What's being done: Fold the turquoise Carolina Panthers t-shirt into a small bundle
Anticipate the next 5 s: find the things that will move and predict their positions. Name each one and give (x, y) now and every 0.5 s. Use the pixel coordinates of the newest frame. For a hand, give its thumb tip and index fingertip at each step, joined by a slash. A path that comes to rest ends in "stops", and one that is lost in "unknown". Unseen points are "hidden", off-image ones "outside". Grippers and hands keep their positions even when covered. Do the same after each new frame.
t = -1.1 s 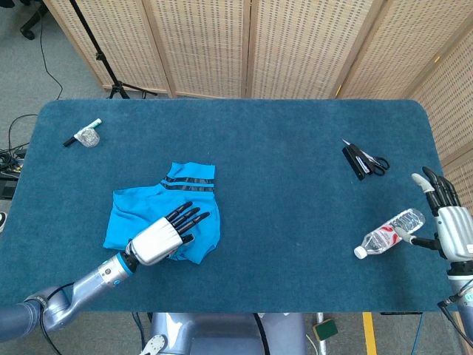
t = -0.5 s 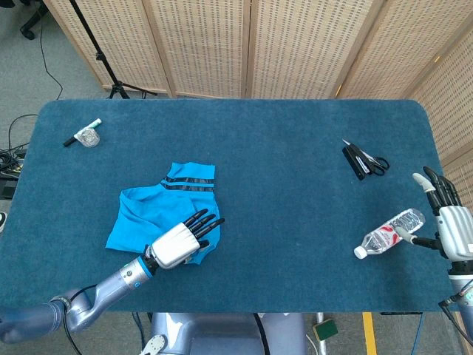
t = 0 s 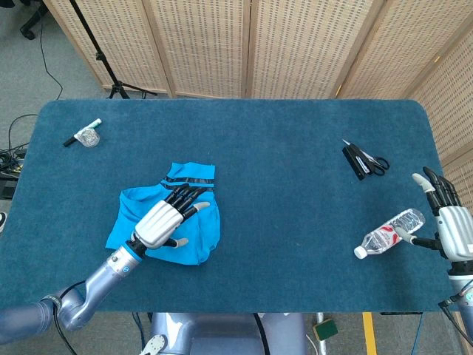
left robot hand: (186, 240)/(208, 203) (174, 218)/(188, 192) (174, 210)/(184, 189) (176, 209)/(183, 191) (177, 209)/(180, 197) (177, 209)/(179, 200) (176, 208)/(177, 201) (184, 205)/(186, 199) (195, 203)/(198, 197) (203, 204)/(207, 198) (205, 204)/(216, 185)
right robot hand: (397, 229)/(414, 175) (399, 226)/(416, 172) (402, 222)/(420, 169) (405, 221)/(422, 168) (406, 220)/(423, 167) (406, 220)/(423, 166) (407, 220)/(425, 166) stops

